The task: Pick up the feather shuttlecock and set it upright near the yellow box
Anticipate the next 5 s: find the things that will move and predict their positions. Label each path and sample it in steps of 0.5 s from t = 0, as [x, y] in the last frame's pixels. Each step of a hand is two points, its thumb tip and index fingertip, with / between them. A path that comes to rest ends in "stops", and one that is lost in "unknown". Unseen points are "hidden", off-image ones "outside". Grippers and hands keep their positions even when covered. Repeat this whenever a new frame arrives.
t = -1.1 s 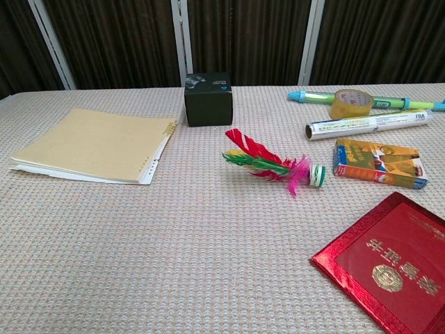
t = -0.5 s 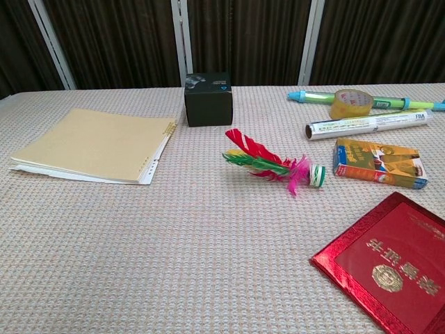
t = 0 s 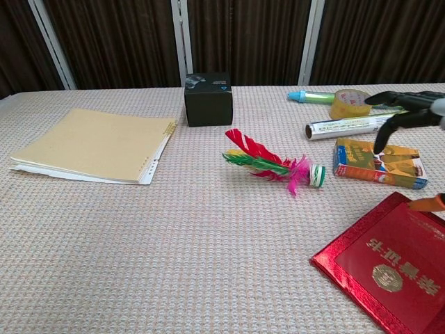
colorful feather shuttlecock: [277, 164] [277, 164] [277, 164] [276, 165] [275, 168] [278, 163] [284, 151] [338, 70] [367, 100] [362, 114] [352, 134]
five-fingered robot hand: [408, 205]/[377, 152] [333, 186]/[313, 152] [293, 182]/[276, 153] [266, 187]/[252, 162] [257, 183]/[247, 164] [257, 166]/[255, 154] [264, 142]/[266, 134] [352, 72]/[350, 47] [372, 86]/[371, 59] [374, 103]/[373, 77] [368, 128]/[368, 106]

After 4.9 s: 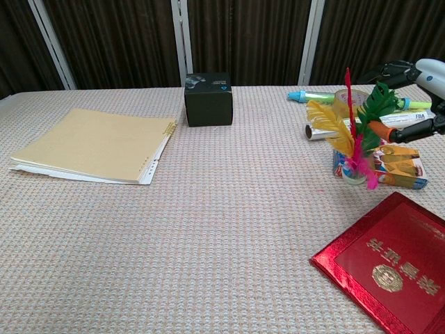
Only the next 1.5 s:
colorful feather shuttlecock: [354, 131] [343, 144] [347, 151] [359, 153]
five-fingered robot hand: [370, 125]/[370, 102] [358, 143]/[362, 122] [361, 153]/[364, 134] [380, 153]/[385, 135]

